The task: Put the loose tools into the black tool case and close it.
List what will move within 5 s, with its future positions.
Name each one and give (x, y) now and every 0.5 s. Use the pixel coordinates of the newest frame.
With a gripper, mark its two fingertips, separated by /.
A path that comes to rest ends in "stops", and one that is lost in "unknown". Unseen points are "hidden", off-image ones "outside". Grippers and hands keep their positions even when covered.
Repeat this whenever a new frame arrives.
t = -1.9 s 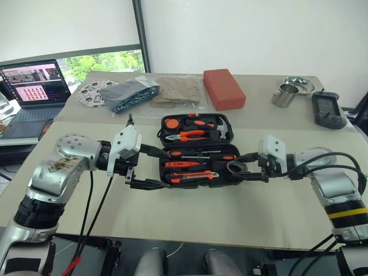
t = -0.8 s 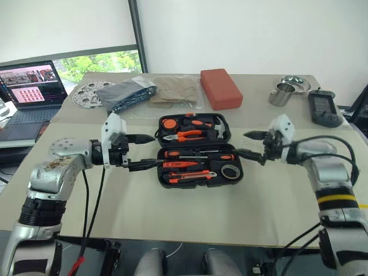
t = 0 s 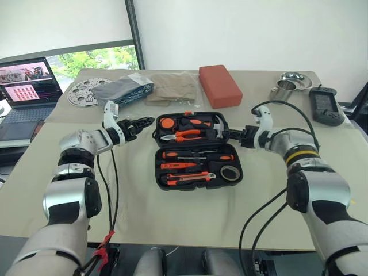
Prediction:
black tool case with orange latch: (198, 151) (195, 151) (196, 152) (196, 152) (197, 147) (197, 152) (197, 164) (198, 166) (196, 160) (198, 152) (204, 149)
left gripper: (155, 118)/(154, 121) (158, 120)/(157, 122) (159, 128)/(159, 131) (160, 132)/(159, 135) (159, 129)/(159, 132) (158, 134)/(158, 140) (151, 147)/(153, 161) (140, 133)/(148, 154) (166, 138)/(174, 158) (184, 142)/(192, 160) (186, 138)/(195, 154)
right gripper: (224, 132)/(221, 133) (227, 130)/(225, 132) (229, 132)/(227, 133) (231, 133)/(229, 135) (234, 131)/(233, 134) (239, 136)/(238, 142) (248, 150)/(245, 161) (250, 178)/(246, 195) (231, 178)/(226, 193) (233, 151)/(224, 161) (233, 153)/(221, 161)

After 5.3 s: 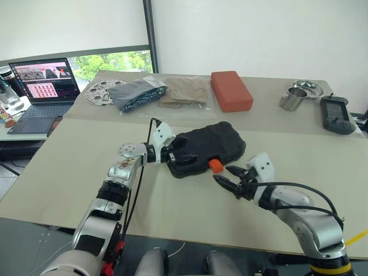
right gripper: (225, 167)/(213, 175) (229, 164)/(217, 172) (224, 167)/(211, 174) (219, 169)/(206, 175) (217, 169)/(207, 173) (216, 166)/(208, 170) (216, 165)/(208, 168) (216, 165)/(207, 169) (218, 167)/(209, 169) (218, 167)/(212, 169) (217, 167)/(213, 169)

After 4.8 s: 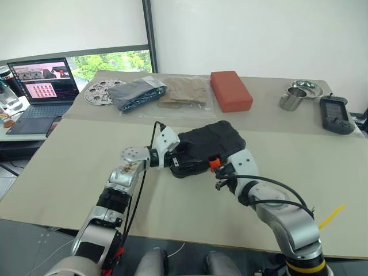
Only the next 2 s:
left gripper: (191, 143)/(202, 160) (190, 143)/(200, 160) (190, 143)/(200, 160) (186, 143)/(194, 159) (133, 158)/(150, 170)
right gripper: (217, 167)/(214, 170) (215, 166)/(212, 168) (214, 167)/(210, 169) (229, 162)/(225, 165) (270, 164)/(254, 178)

